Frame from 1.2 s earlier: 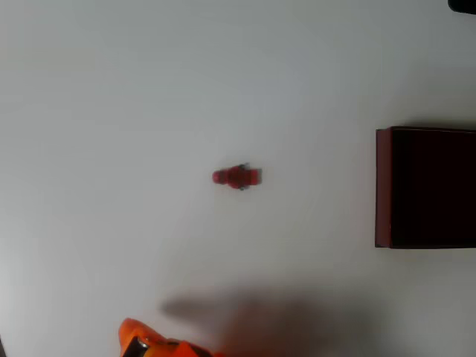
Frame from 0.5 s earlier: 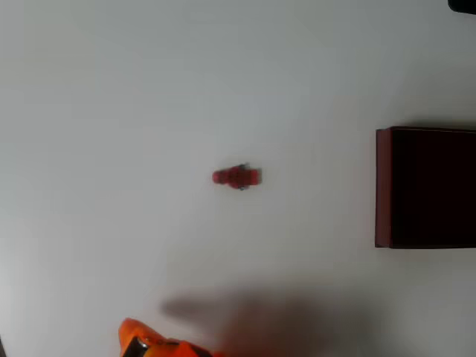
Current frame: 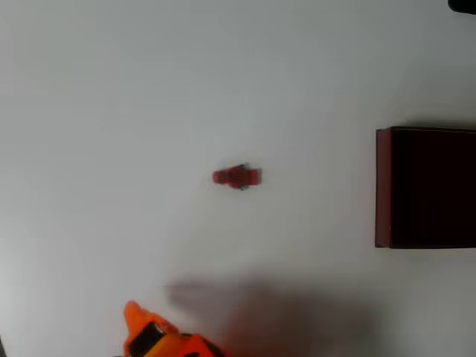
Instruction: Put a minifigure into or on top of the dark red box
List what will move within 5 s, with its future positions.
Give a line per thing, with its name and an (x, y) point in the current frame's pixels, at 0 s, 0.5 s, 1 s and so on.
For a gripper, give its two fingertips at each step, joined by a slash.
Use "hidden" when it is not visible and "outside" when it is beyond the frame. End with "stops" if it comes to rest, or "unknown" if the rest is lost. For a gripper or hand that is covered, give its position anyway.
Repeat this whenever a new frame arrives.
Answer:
red minifigure: (237, 177) (237, 177) (237, 177) (237, 177) hidden hidden hidden hidden hidden (318, 197) hidden
orange robot gripper: (132, 302)/(129, 309) (160, 260)/(160, 272) (188, 218)/(191, 234) (215, 181)/(219, 202) (237, 162)/(235, 194) (240, 159)/(238, 192) (240, 160)/(239, 191) (239, 163)/(239, 190) (239, 166)/(239, 188) (290, 179)/(287, 200) (364, 182)/(353, 206)

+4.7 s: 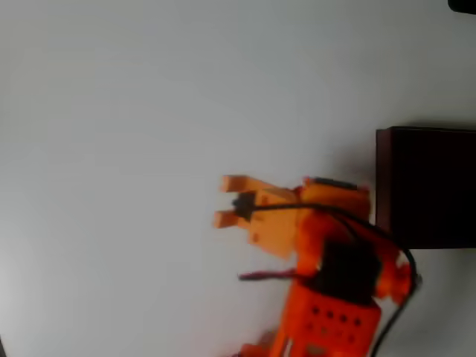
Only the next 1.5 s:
orange robot gripper: (324, 187)/(320, 208) (391, 178)/(375, 205) (457, 168)/(430, 202) (299, 186)/(282, 249)

